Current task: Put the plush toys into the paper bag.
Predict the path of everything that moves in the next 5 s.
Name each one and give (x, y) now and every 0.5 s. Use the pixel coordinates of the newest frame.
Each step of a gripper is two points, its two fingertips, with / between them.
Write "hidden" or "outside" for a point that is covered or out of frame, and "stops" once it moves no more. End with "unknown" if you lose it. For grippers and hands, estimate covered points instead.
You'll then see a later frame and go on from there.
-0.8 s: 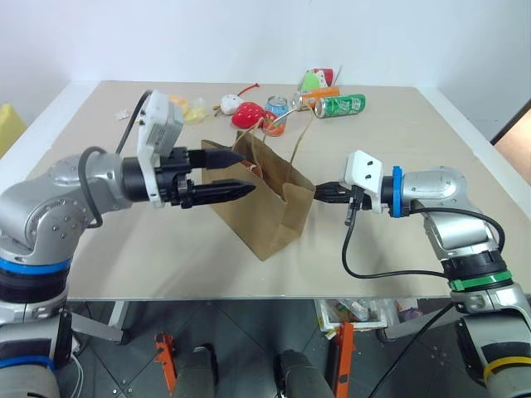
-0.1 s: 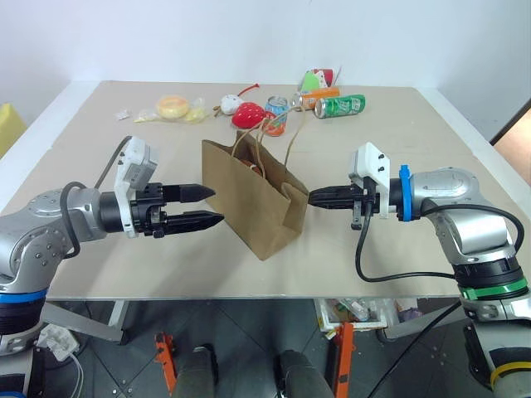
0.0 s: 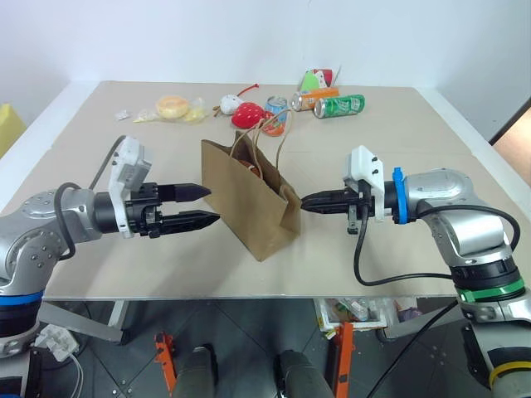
brown paper bag: (251, 196) (229, 197) (204, 198) (199, 197) (201, 197) (209, 196) (212, 192) (214, 186) (238, 202) (250, 209) (248, 202)
left gripper: (212, 192)/(220, 216) (185, 202)/(192, 228) (159, 211)/(166, 239) (164, 206)/(175, 230) (172, 208)/(186, 230) (187, 207)/(202, 229) (197, 194)/(209, 208) (197, 188)/(200, 190) (206, 197)/(209, 201) (215, 191)/(219, 202) (204, 167)/(206, 195)
right gripper: (300, 201)/(300, 206) (256, 208)/(255, 212) (206, 211)/(205, 214) (246, 195)/(245, 198) (269, 184)/(268, 188) (269, 182)/(268, 186) (281, 184)/(281, 188) (309, 190)/(308, 193) (337, 185)/(337, 188) (338, 192)/(337, 196) (343, 192)/(342, 196)

